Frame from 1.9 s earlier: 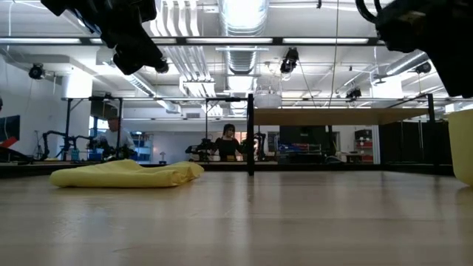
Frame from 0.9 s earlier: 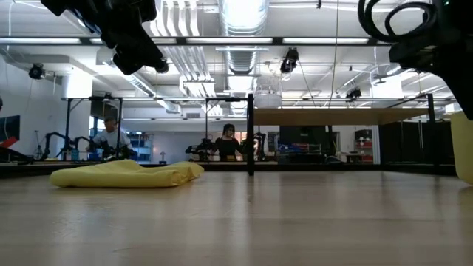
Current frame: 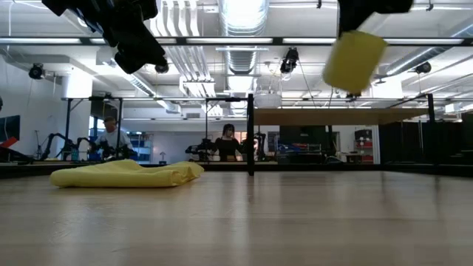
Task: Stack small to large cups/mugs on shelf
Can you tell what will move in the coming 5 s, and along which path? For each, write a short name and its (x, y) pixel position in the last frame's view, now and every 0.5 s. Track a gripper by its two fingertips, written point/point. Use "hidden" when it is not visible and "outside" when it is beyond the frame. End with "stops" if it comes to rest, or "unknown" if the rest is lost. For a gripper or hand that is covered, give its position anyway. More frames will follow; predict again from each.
yellow mug: (354, 62) (330, 60) (315, 73) (317, 85) (318, 87) (320, 91) stops
robot's left gripper: (164, 60)/(163, 53) (164, 61)/(163, 53) (164, 61)/(163, 53) (164, 61)/(163, 53) (164, 61)/(163, 53) (164, 61)/(163, 53) (164, 61)/(163, 53) (137, 71)/(134, 63) (21, 11)/outside outside outside
robot's right gripper: (342, 43)/(342, 43) (319, 46)/(319, 46) (300, 60)/(300, 60) (307, 73)/(307, 73) (309, 77)/(309, 77) (310, 80)/(312, 80) (304, 72)/(308, 73) outside/(282, 3) outside (301, 20)/(305, 24) (273, 6)/(278, 12)

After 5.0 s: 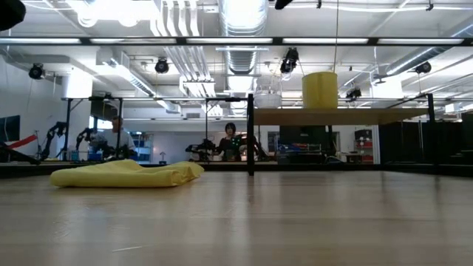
tall green cup: hidden hidden (77, 118) (206, 124) (250, 122) (268, 126) (271, 127) (271, 127) (271, 127) (270, 128) (287, 101)
robot's left gripper: outside outside (120, 80)/(120, 80) (230, 96)/(230, 96) (255, 88)/(255, 88) (263, 85)/(263, 82) (264, 64)/(264, 57) outside outside outside outside
robot's right gripper: (273, 6)/(278, 12) outside outside outside outside outside outside (300, 10)/(298, 17) (287, 54)/(287, 62) (285, 67)/(285, 75) (291, 101)/(291, 103)

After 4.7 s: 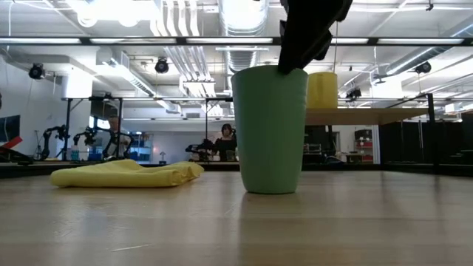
tall green cup: (269, 128) (300, 83) (330, 39) (374, 58) (384, 74) (377, 86) (369, 80) (368, 81) (367, 83) (370, 83) (371, 84)
robot's right gripper: (284, 78)/(284, 85) (293, 90)/(293, 91) (325, 23)/(325, 23) (363, 44)/(363, 44) (374, 63)/(374, 63) (367, 77)/(368, 77) (359, 59)/(360, 59) (357, 61)/(358, 61) (356, 62)/(357, 62) (358, 64)/(360, 64) (359, 64)/(363, 64)

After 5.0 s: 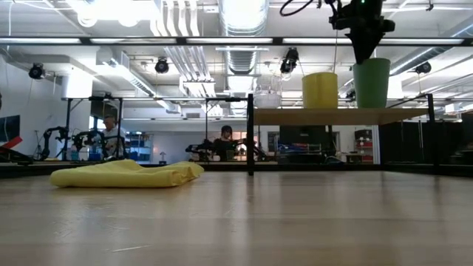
robot's left gripper: outside outside outside outside outside outside outside outside outside (121, 41)/(120, 33) (121, 55)/(120, 48)
robot's right gripper: (359, 64)/(363, 64) (360, 55)/(363, 56) (352, 21)/(356, 23) outside outside outside (346, 8)/(348, 13) (370, 13)/(371, 18) (368, 40)/(369, 46) (368, 64)/(368, 69) (365, 80)/(366, 85)

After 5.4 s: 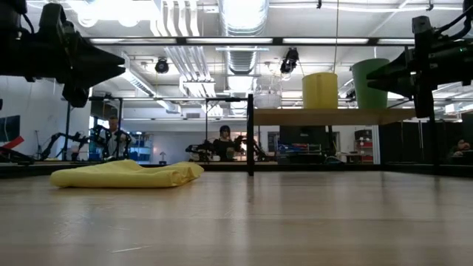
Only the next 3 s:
robot's left gripper: (124, 75)/(123, 69) (125, 83)/(125, 78) (126, 89)/(126, 83) stops

